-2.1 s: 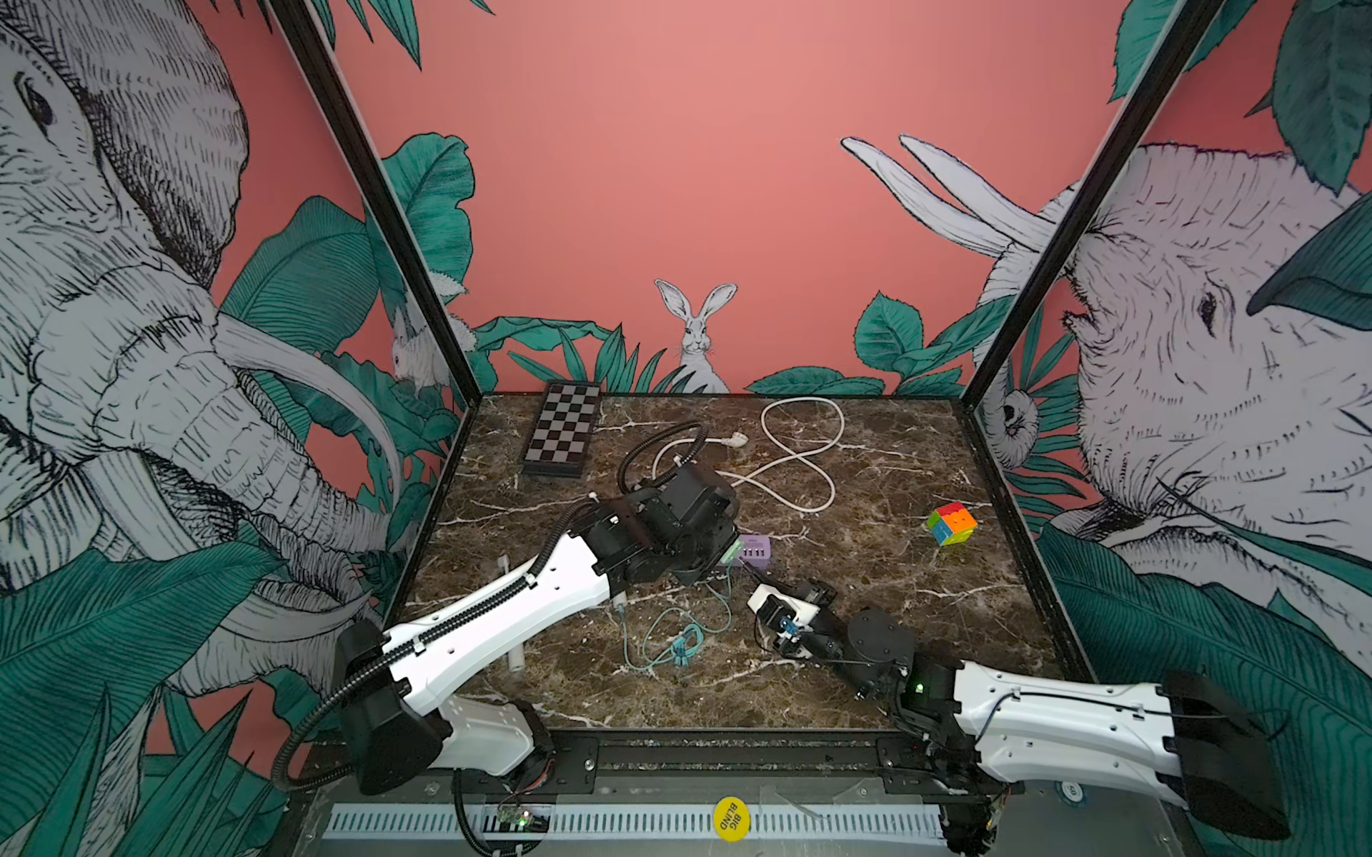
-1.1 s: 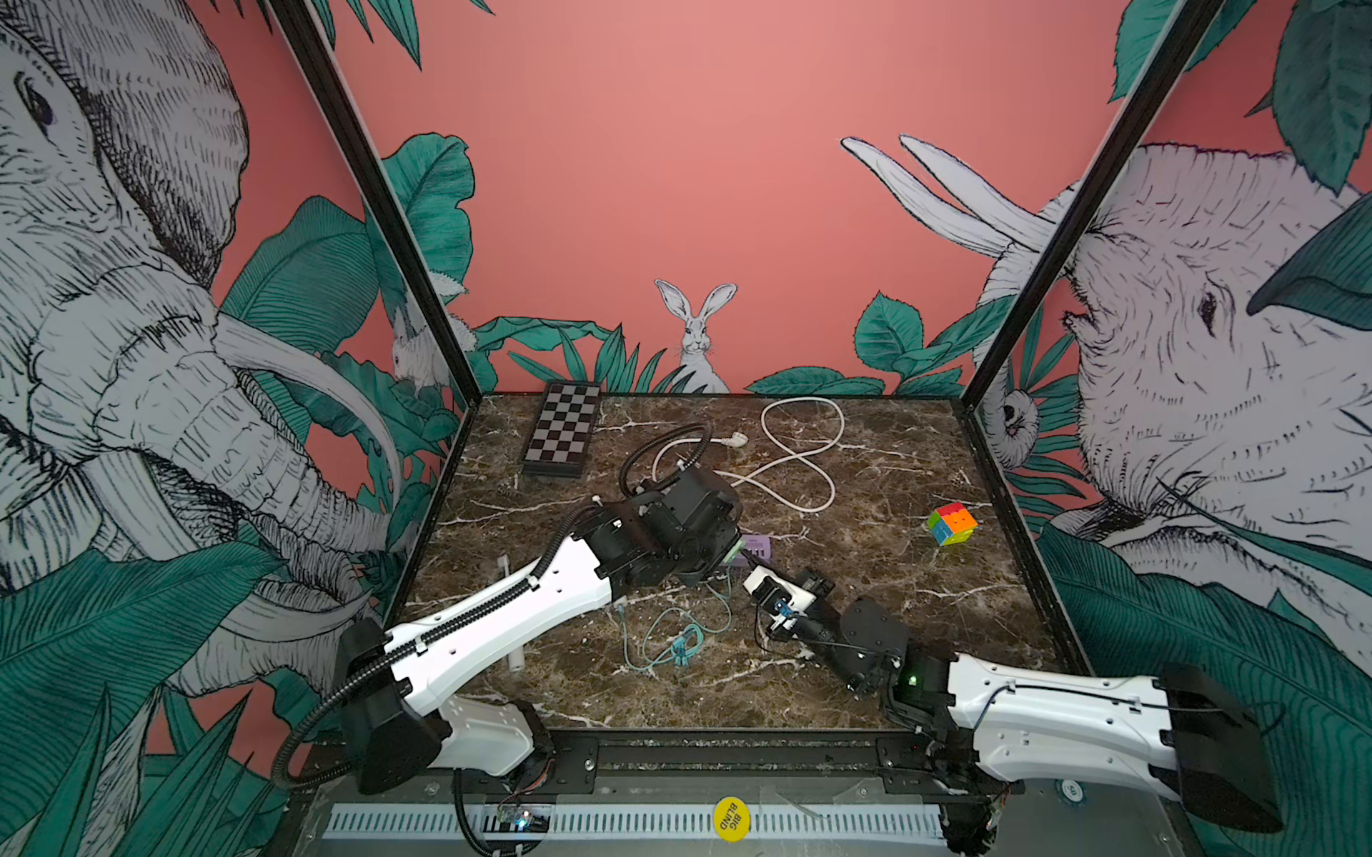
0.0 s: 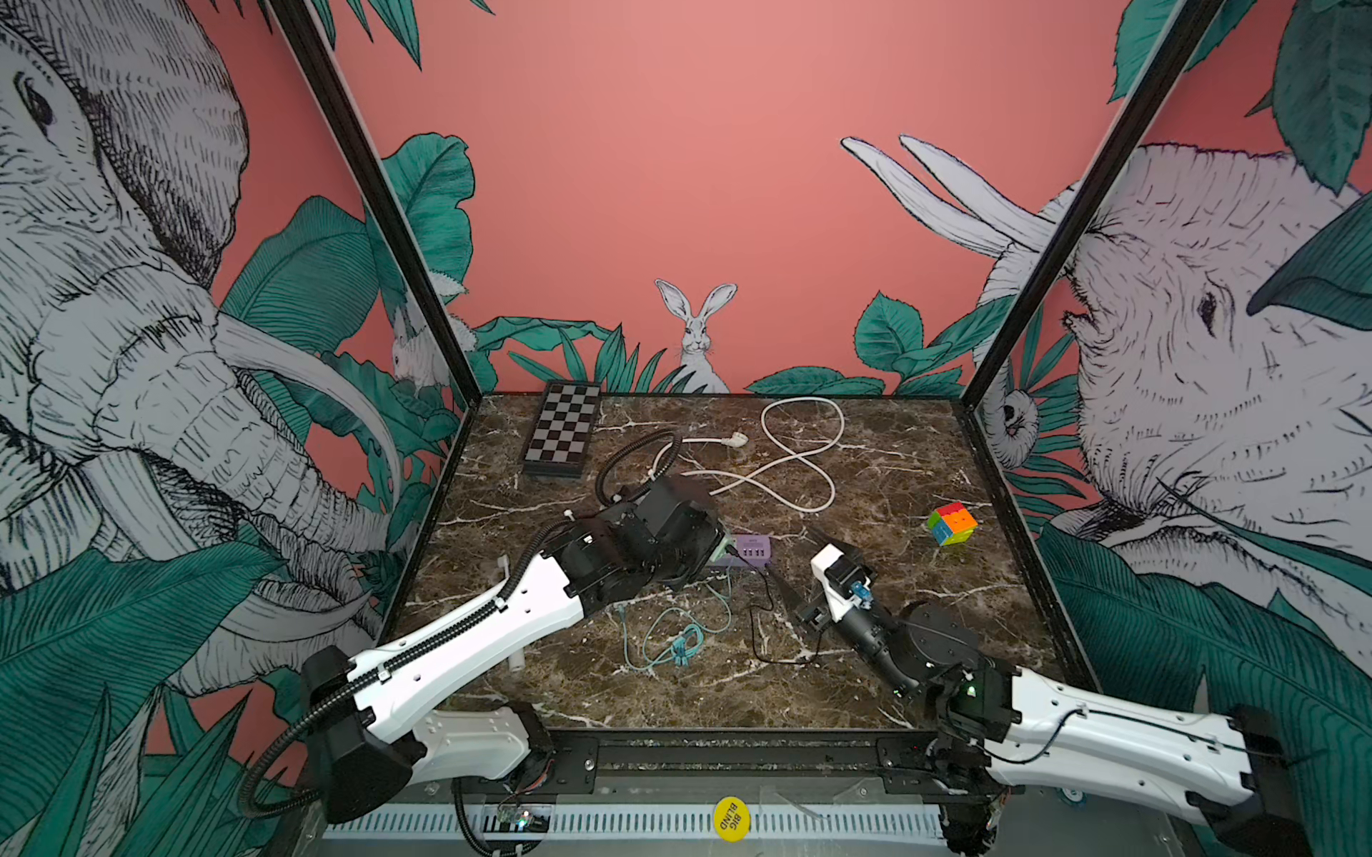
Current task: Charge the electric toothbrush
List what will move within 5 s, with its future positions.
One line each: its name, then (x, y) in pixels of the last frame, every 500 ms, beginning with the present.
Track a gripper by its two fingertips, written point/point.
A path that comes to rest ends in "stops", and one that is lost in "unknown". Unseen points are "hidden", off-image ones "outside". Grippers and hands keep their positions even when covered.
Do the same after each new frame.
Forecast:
green USB charger plug: (720, 548) (734, 544) (744, 533) (746, 531) (750, 524) (755, 517) (759, 510) (750, 516) (740, 521) (731, 527) (731, 528)
black charging cable: (772, 619) (773, 618) (774, 615) (770, 611) (771, 605) (772, 599) stops
robot's left gripper: (706, 546)/(719, 525) (724, 541)/(735, 521) (732, 533)/(742, 513) (735, 537)/(745, 516) (738, 536)/(747, 516) (705, 546)/(734, 501) (581, 543)/(634, 513) (520, 571)/(577, 542) (500, 584)/(558, 553) (488, 590)/(547, 559) (489, 592)/(548, 562)
robot's right gripper: (762, 567)/(799, 533) (753, 545)/(787, 530) (741, 545)/(762, 535) (731, 545)/(745, 536) (734, 535)/(742, 530) (764, 529)/(773, 524) (755, 517)/(763, 509) (740, 538)/(743, 528) (734, 535)/(735, 524) stops

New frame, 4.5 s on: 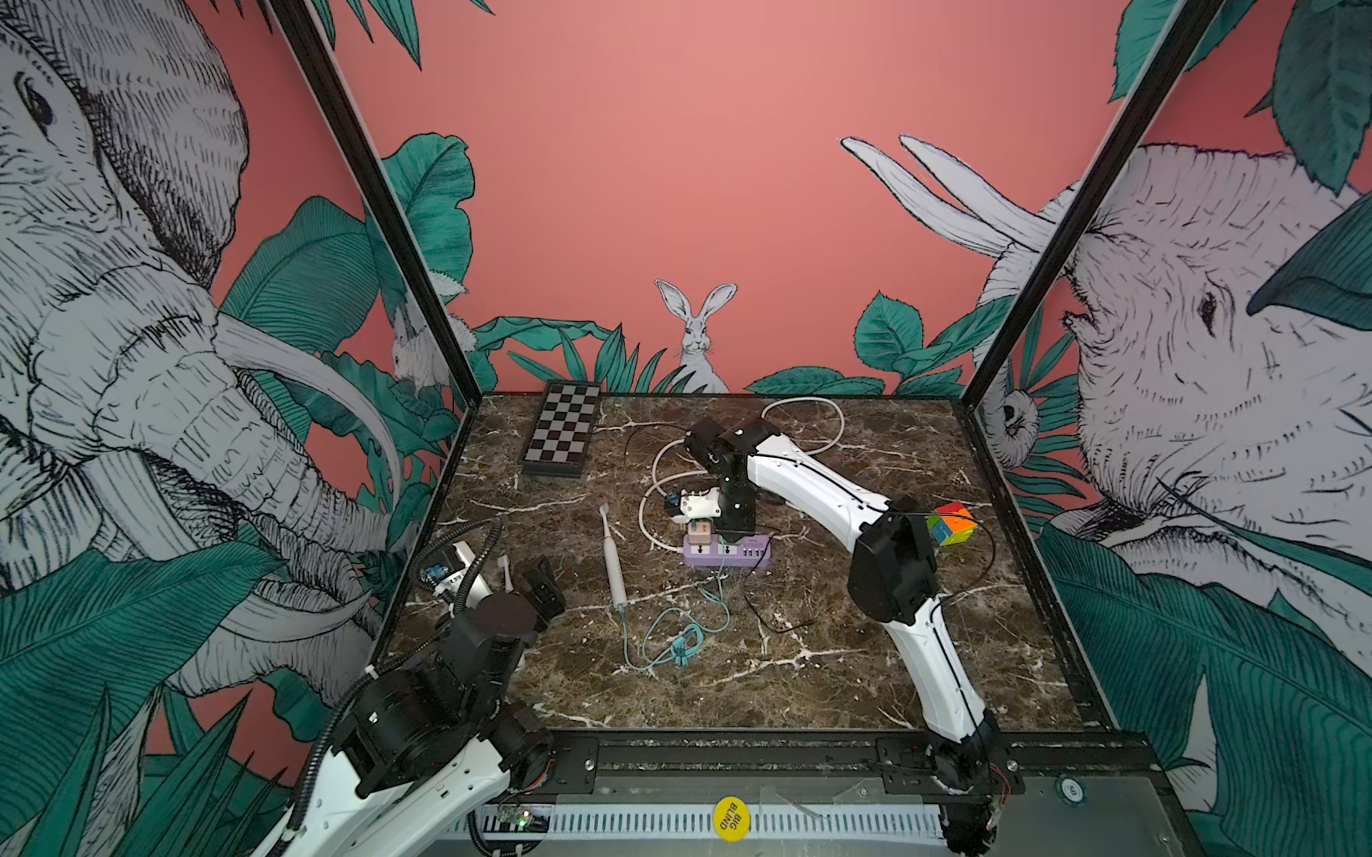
robot's left gripper: (488, 590)/(547, 559) (489, 592)/(548, 562) (490, 591)/(549, 560) (492, 590)/(551, 560) (499, 590)/(557, 560) (504, 590)/(562, 560) (505, 603)/(563, 567) (486, 666)/(538, 625) (495, 677)/(541, 647) (503, 662)/(554, 631) (516, 636)/(569, 612)
robot's right gripper: (730, 541)/(730, 530) (728, 540)/(728, 529) (730, 542)/(730, 531) (731, 546)/(730, 535) (732, 545)/(732, 522) (727, 527)/(731, 480) (741, 488)/(761, 433) (760, 529)/(803, 490) (775, 639)/(814, 620) (793, 614)/(819, 613) (803, 619)/(825, 626)

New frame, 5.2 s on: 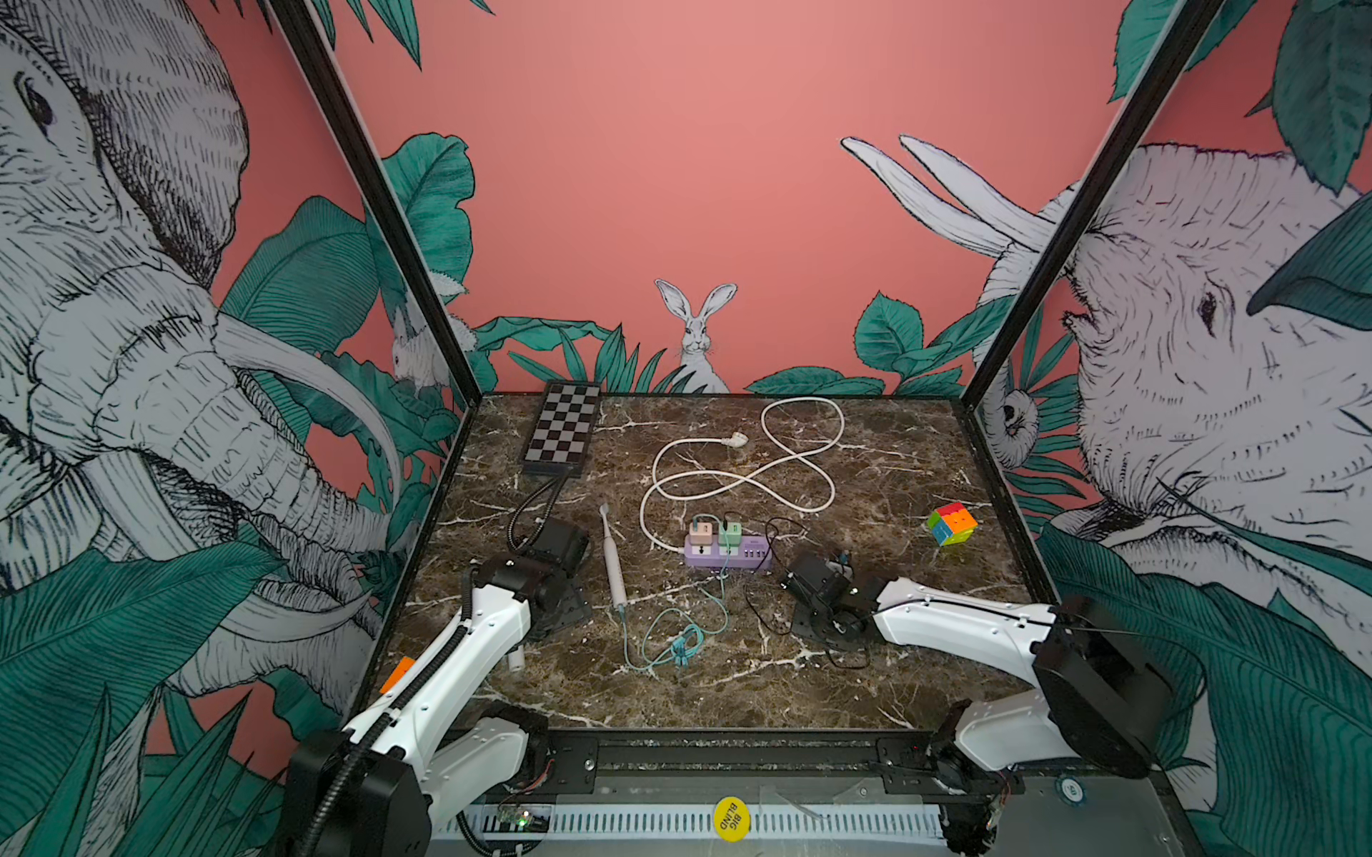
robot's left gripper: (517, 632)/(571, 609) (519, 629)/(572, 607) (536, 618)/(588, 597) (624, 549)/(667, 527) (709, 552)/(740, 531) (727, 551)/(740, 541) (730, 558)/(737, 554) (728, 561)/(736, 556) (735, 560)/(741, 557) stops
robot's right gripper: (805, 621)/(825, 629) (807, 619)/(816, 623) (810, 611)/(811, 612) (764, 558)/(765, 558) (732, 567)/(733, 567) (733, 568)/(733, 568) (730, 573)/(730, 572) (728, 572)/(729, 572) (737, 569)/(737, 568) stops

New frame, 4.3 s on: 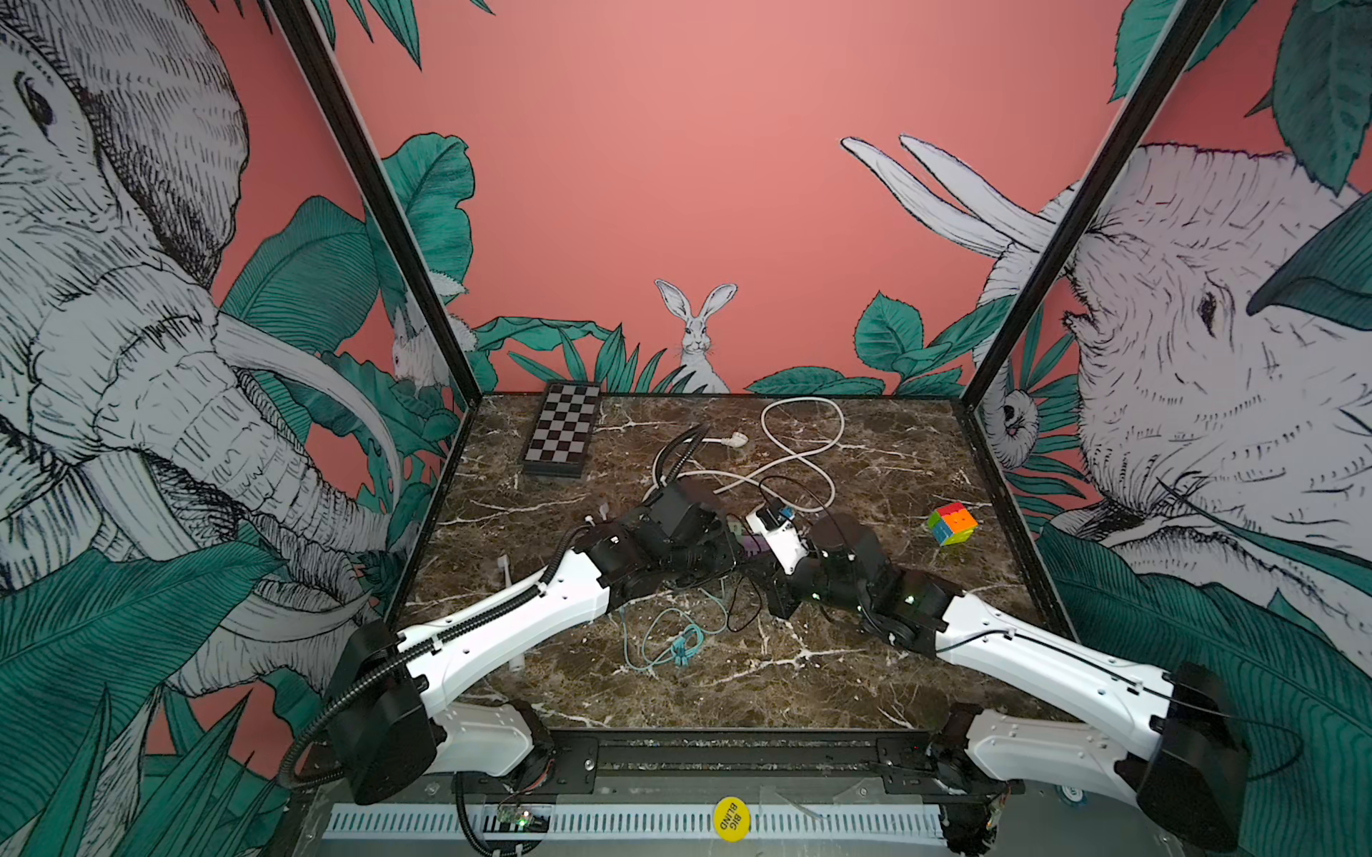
robot's left gripper: (737, 558)/(746, 554) (744, 558)/(748, 556) (746, 560)/(748, 560) (743, 565)/(744, 565) (739, 565)/(740, 564) (733, 561)/(734, 561) (731, 562)/(732, 561) (727, 560)/(728, 560) (725, 560)/(726, 560) stops
robot's right gripper: (741, 566)/(741, 565) (742, 569)/(742, 568) (738, 576)/(749, 564) (744, 588)/(760, 569) (739, 594)/(754, 576) (740, 592)/(753, 577) (732, 593)/(742, 582) (722, 583)/(730, 574) stops

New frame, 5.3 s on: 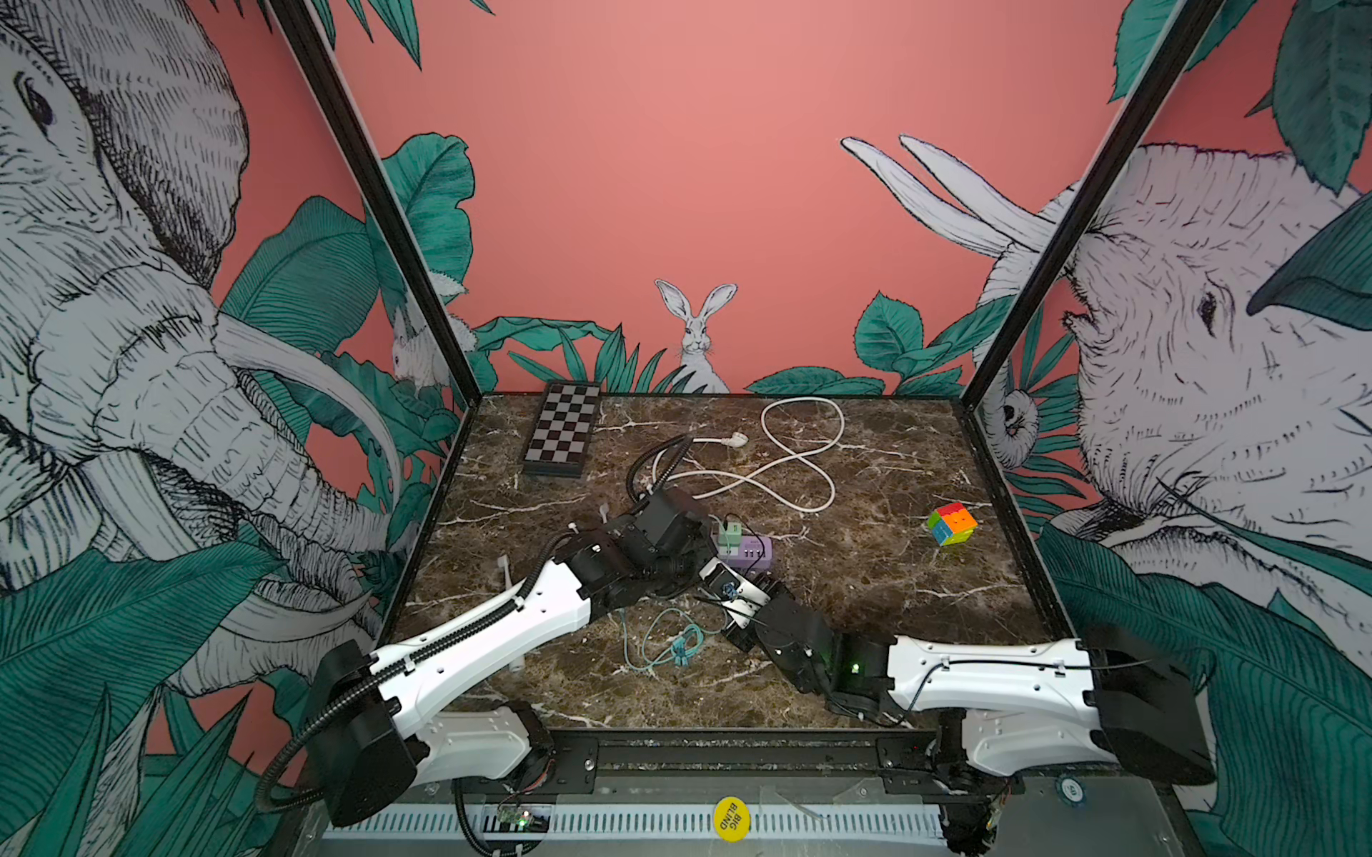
robot's left gripper: (714, 560)/(715, 560) (712, 560)/(715, 558) (713, 557)/(714, 556) (713, 557)/(714, 556) (714, 557)/(715, 556) (712, 558)/(713, 557) (711, 556)/(713, 555) (645, 561)/(689, 526) (515, 629)/(566, 586) (483, 659)/(532, 627) (505, 652)/(540, 635)
robot's right gripper: (719, 575)/(722, 572) (721, 574)/(721, 573) (724, 598)/(744, 574) (719, 599)/(740, 570) (714, 583)/(726, 567) (715, 578)/(720, 571) (718, 570)/(718, 569) (723, 567)/(724, 566) (716, 624)/(716, 623) (726, 640)/(726, 640) (732, 636)/(732, 635)

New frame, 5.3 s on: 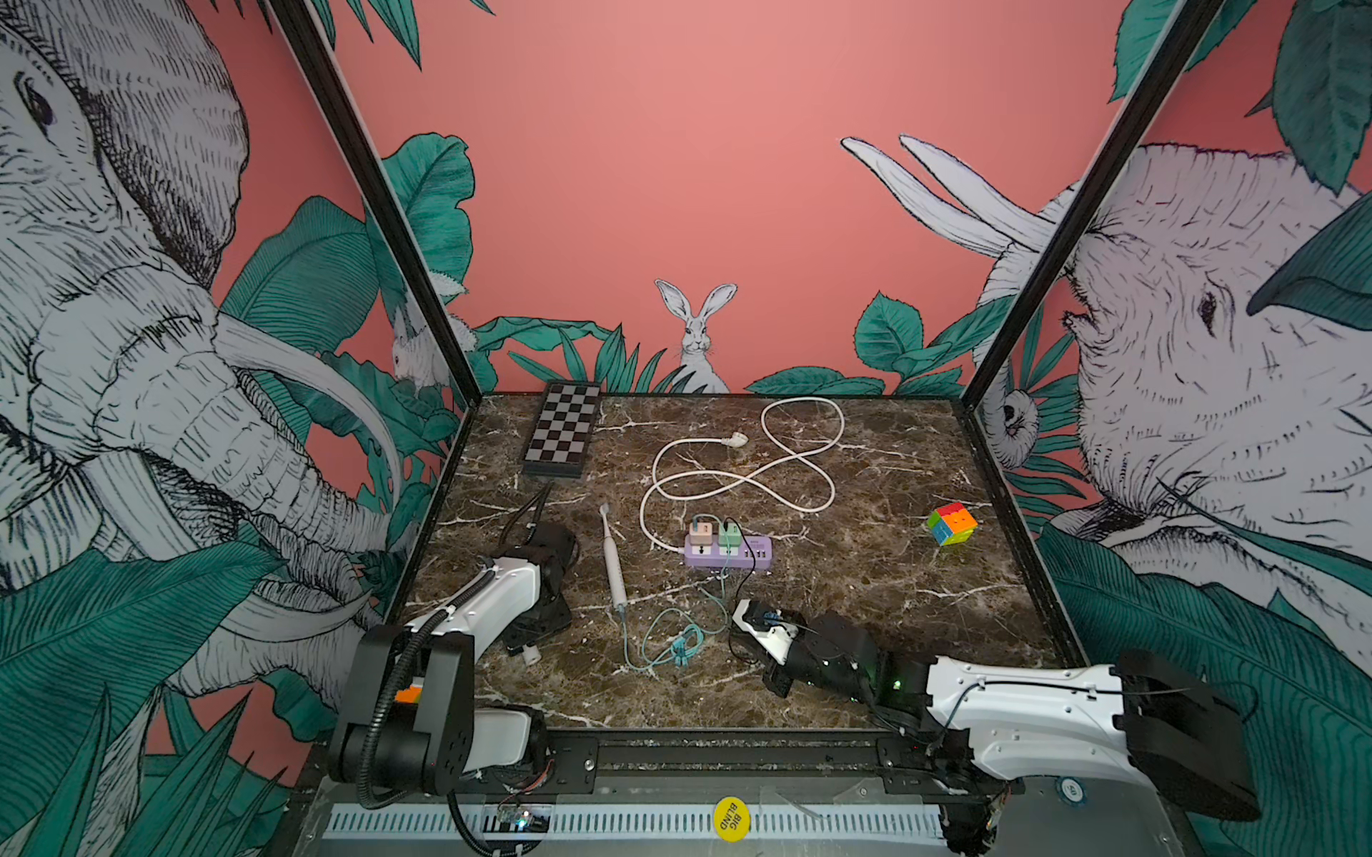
white electric toothbrush: (519, 611) (529, 606) (537, 601) (540, 598) (585, 548) (643, 533) (651, 529) (658, 525) stops
robot's left gripper: (517, 647)/(547, 632) (532, 638)/(546, 631) (544, 632)/(558, 624) (549, 630)/(562, 623) (602, 557)/(614, 548) (657, 557)/(667, 547) (670, 556)/(680, 546) stops
robot's right gripper: (733, 634)/(733, 634) (732, 635)/(732, 634) (731, 639)/(731, 638) (729, 640)/(729, 639) (706, 622)/(706, 621) (697, 598)/(697, 597) (704, 592)/(705, 592) stops

